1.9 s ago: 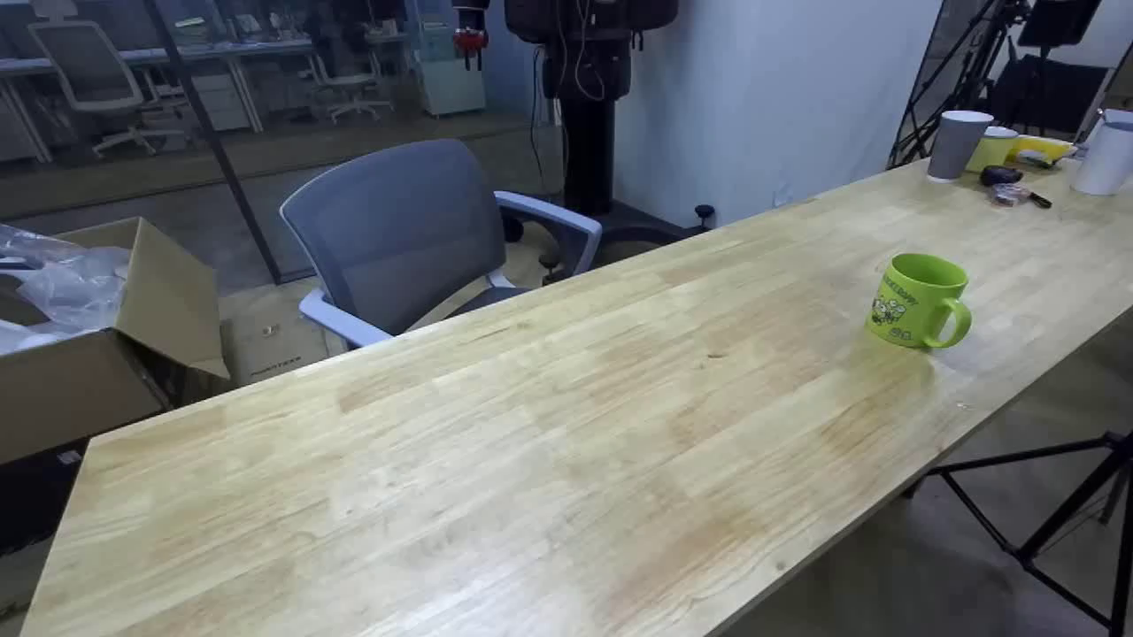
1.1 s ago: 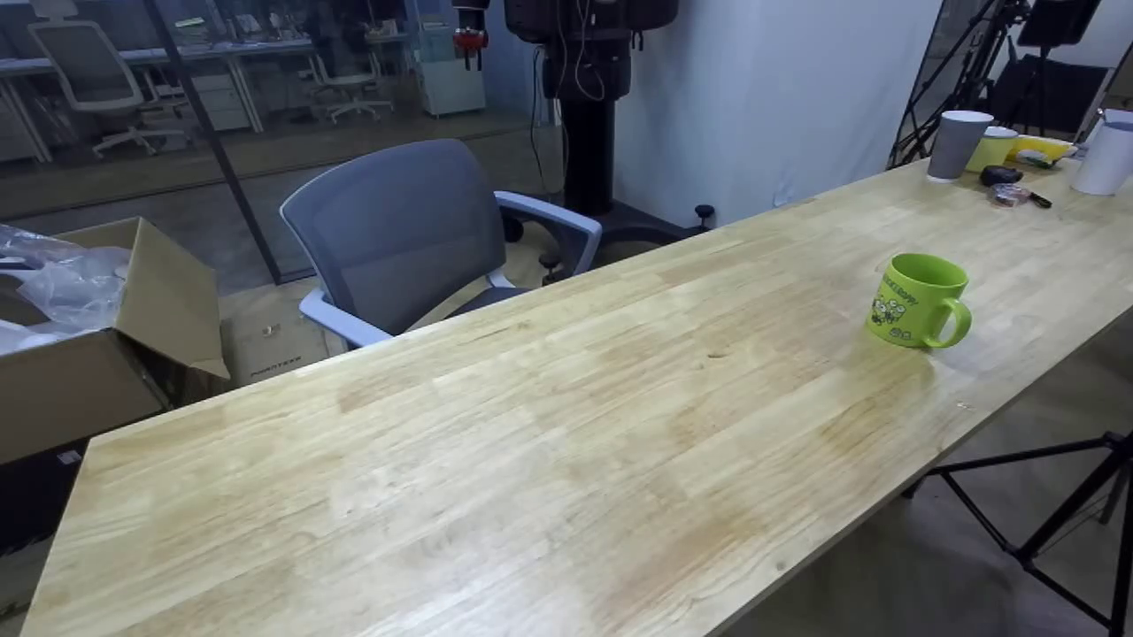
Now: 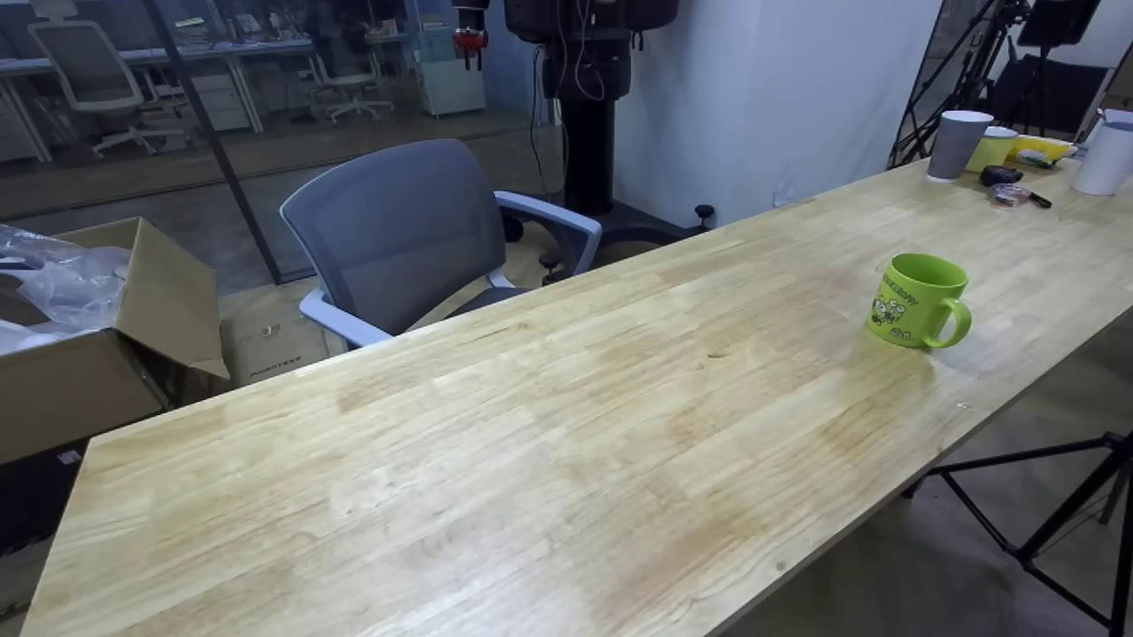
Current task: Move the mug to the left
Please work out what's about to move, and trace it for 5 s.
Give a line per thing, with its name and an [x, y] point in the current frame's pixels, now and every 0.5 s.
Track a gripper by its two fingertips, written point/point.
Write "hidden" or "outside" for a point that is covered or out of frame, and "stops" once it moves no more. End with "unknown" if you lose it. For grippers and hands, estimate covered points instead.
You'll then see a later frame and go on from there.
gripper: [1057, 39]/[1038, 41] [1033, 42]/[1008, 52] [1029, 74]/[996, 89] [1027, 107]/[988, 121] [1022, 135]/[979, 148] [1014, 148]/[971, 161] [1014, 148]/[971, 161] [1003, 152]/[960, 166] [986, 195]/[944, 212] [990, 228]/[948, 246] [972, 245]/[929, 264]

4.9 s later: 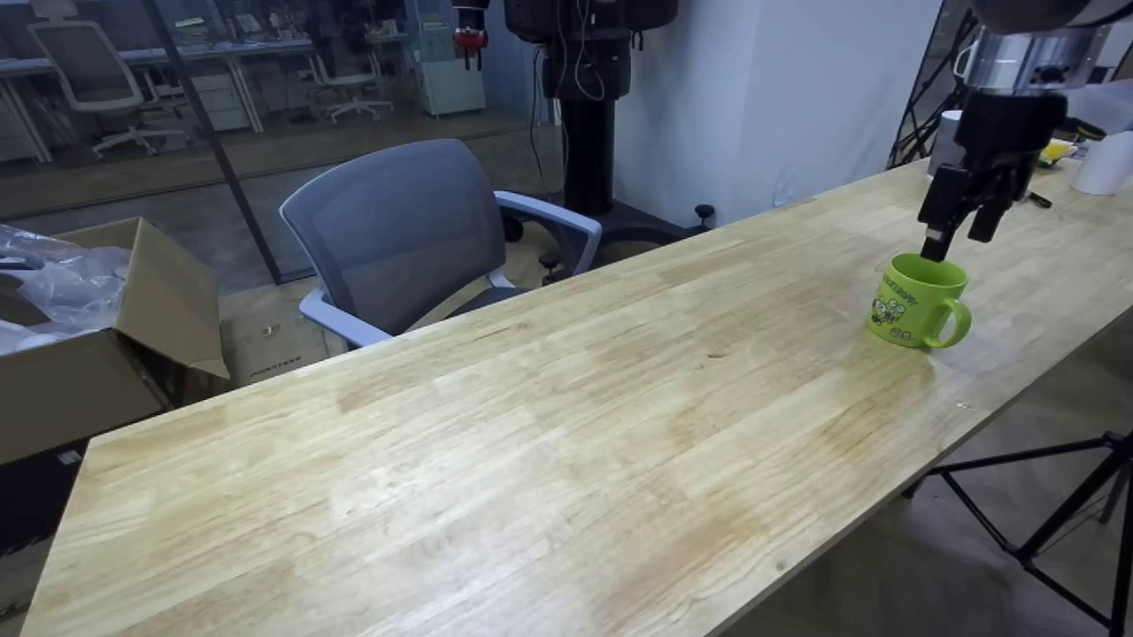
green mug: [919, 301] [919, 301] [919, 301] [918, 302] [917, 294] [916, 273] [915, 252] [903, 240] [874, 251] [842, 279] [822, 308]
gripper: [978, 239]/[935, 258] [955, 261]/[911, 280] [939, 273]/[895, 293] [929, 293]/[895, 309] [918, 305]/[908, 311] [912, 302]/[908, 304] [902, 256]/[897, 259] [892, 235]/[887, 237] [859, 249]/[855, 251] [828, 277]/[824, 279] [807, 309]/[804, 312]

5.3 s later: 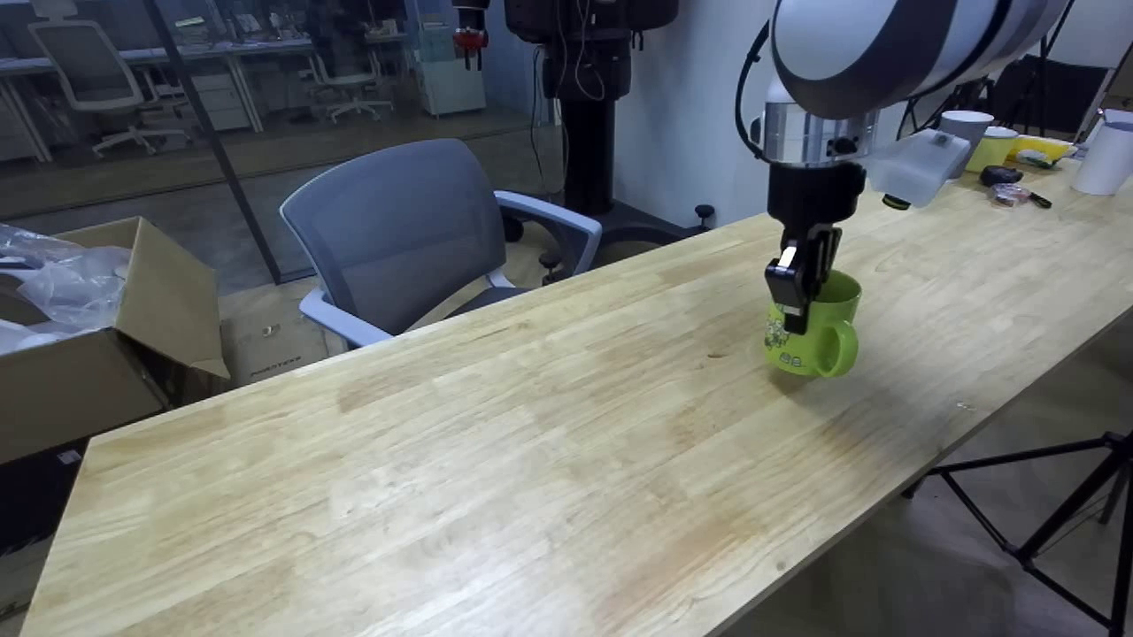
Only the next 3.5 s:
green mug: [813, 324] [806, 344] [805, 352] stops
gripper: [800, 326]/[796, 330] [794, 348]/[791, 352] [795, 357]/[792, 361] [801, 345]/[789, 361] [813, 318]/[785, 353] [816, 289]/[781, 326] [813, 254]/[775, 290] [821, 245]/[784, 281]

